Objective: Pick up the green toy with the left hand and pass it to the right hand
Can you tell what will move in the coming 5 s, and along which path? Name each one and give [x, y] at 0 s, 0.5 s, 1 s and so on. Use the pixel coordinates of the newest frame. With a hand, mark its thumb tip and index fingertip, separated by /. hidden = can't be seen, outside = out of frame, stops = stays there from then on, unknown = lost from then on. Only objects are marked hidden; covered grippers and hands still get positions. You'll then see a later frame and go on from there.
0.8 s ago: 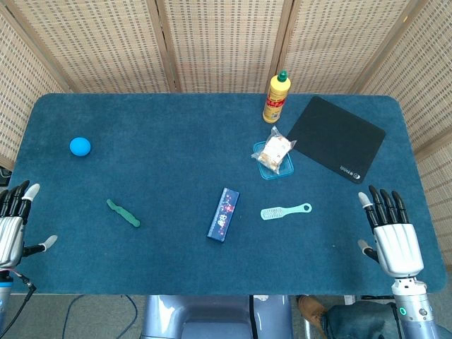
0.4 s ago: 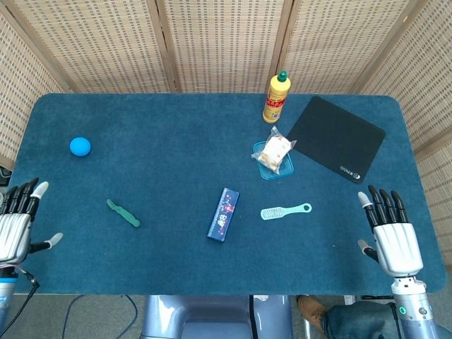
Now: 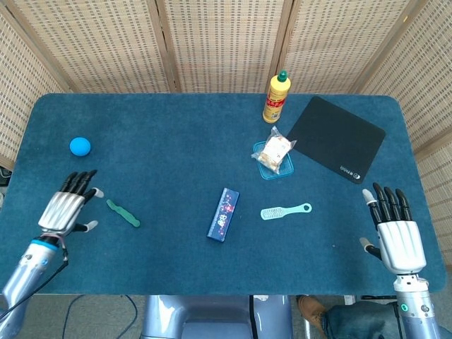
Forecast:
green clay stick toy: [124, 213] [124, 213] [124, 213] [124, 213] [124, 214] [125, 213] [128, 212] [146, 209] [185, 205] [232, 208] [250, 206]
left robot hand: [96, 223]/[102, 196] [107, 212]/[112, 199] [111, 211]/[115, 200] [114, 210]/[117, 202] [115, 210]/[118, 202] [116, 208]/[117, 202] [117, 206]/[118, 200] [135, 206]/[135, 199] [173, 203]/[175, 194] [218, 205]/[220, 196] [236, 205]/[237, 197]
right robot hand: [362, 239]/[364, 191] [363, 239]/[364, 190] [363, 239]/[364, 190] [362, 239]/[363, 190] [363, 239]/[364, 190] [363, 239]/[365, 190] [364, 239]/[366, 189] [362, 239]/[363, 190] [342, 234]/[334, 186] [315, 223]/[298, 189] [297, 222]/[282, 201]

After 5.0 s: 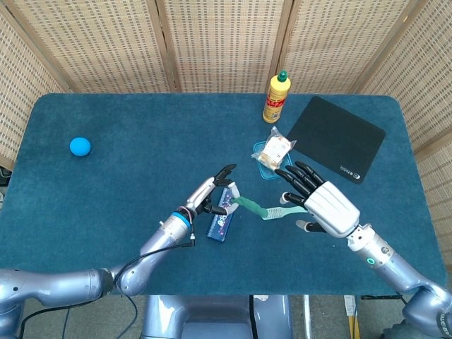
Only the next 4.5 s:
green clay stick toy: [250, 206] [256, 208] [257, 208] [258, 209] [258, 209] [259, 210] [261, 210] [261, 210] [263, 208] [257, 200]
left robot hand: [236, 205]/[237, 197] [242, 206]/[242, 198] [245, 207]/[245, 199] [247, 208]/[248, 200] [247, 208]/[248, 201] [251, 209]/[251, 201] [254, 207]/[254, 203] [256, 206]/[255, 201] [255, 206]/[256, 201] [242, 199]/[243, 193]
right robot hand: [297, 222]/[282, 201] [276, 221]/[262, 203] [271, 218]/[259, 203] [267, 215]/[257, 203] [267, 215]/[258, 205] [267, 214]/[258, 205] [266, 213]/[258, 206] [266, 213]/[258, 206] [270, 211]/[261, 204] [273, 205]/[266, 198]

